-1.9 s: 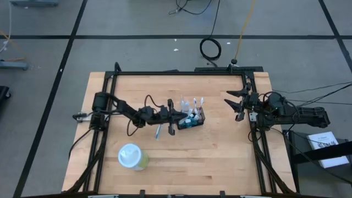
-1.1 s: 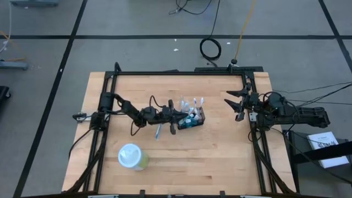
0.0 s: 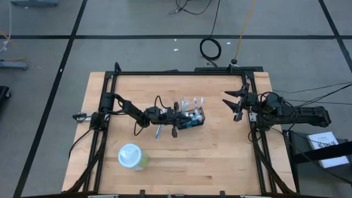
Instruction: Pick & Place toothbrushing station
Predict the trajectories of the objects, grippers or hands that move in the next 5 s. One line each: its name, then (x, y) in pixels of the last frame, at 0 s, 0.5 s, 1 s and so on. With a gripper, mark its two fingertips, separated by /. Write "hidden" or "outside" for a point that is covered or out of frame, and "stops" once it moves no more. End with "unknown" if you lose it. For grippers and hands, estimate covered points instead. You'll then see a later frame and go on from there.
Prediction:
robot's left gripper: (192, 120)/(192, 120) (192, 116)/(192, 120) (192, 113)/(192, 120) (196, 116)/(196, 122) (196, 113)/(197, 119) (194, 113)/(194, 114) (194, 112)/(195, 112) (186, 107)/(186, 108) (185, 110)/(185, 110) (187, 112)/(187, 112) (187, 113)/(187, 113)

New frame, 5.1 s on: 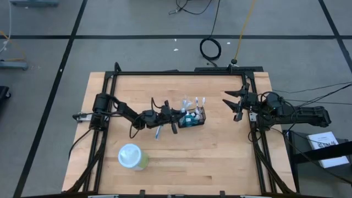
white and blue toothbrush: (160, 124) (160, 124) (160, 124) (160, 124) (160, 124) (160, 124) (160, 124) (159, 123) (161, 117) (168, 109) (176, 113)
robot's left gripper: (187, 113)/(187, 113) (186, 111)/(187, 115) (185, 110)/(188, 118) (183, 105)/(186, 115) (161, 107)/(167, 114) (162, 115)/(168, 120) (160, 114)/(167, 118) (161, 115)/(163, 117) (162, 114)/(162, 114) (173, 104)/(173, 105) (185, 109)/(185, 109)

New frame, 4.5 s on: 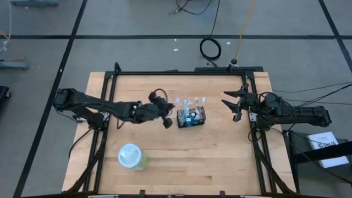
white and blue toothbrush: (168, 109) (176, 113) (184, 118) (184, 118) (174, 108) (165, 102) (178, 108) (183, 112) stops
robot's left gripper: (173, 104)/(173, 105) (185, 109)/(185, 109) (193, 114)/(193, 114) (190, 124)/(190, 124) (175, 99)/(175, 100) (164, 98)/(164, 99) (181, 106)/(181, 107) (185, 110)/(185, 110) (188, 114)/(188, 114) (188, 114)/(188, 115) (188, 115)/(188, 118)

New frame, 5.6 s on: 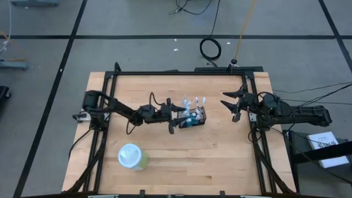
robot's left gripper: (187, 110)/(188, 118) (172, 105)/(173, 114) (141, 105)/(143, 114) (138, 105)/(139, 113) stops
robot's right gripper: (221, 100)/(223, 93) (221, 100)/(223, 94) (221, 100)/(223, 94) (221, 100)/(223, 94) (223, 104)/(224, 97) (221, 108)/(222, 102) (219, 115)/(219, 109) (218, 118)/(217, 112) stops

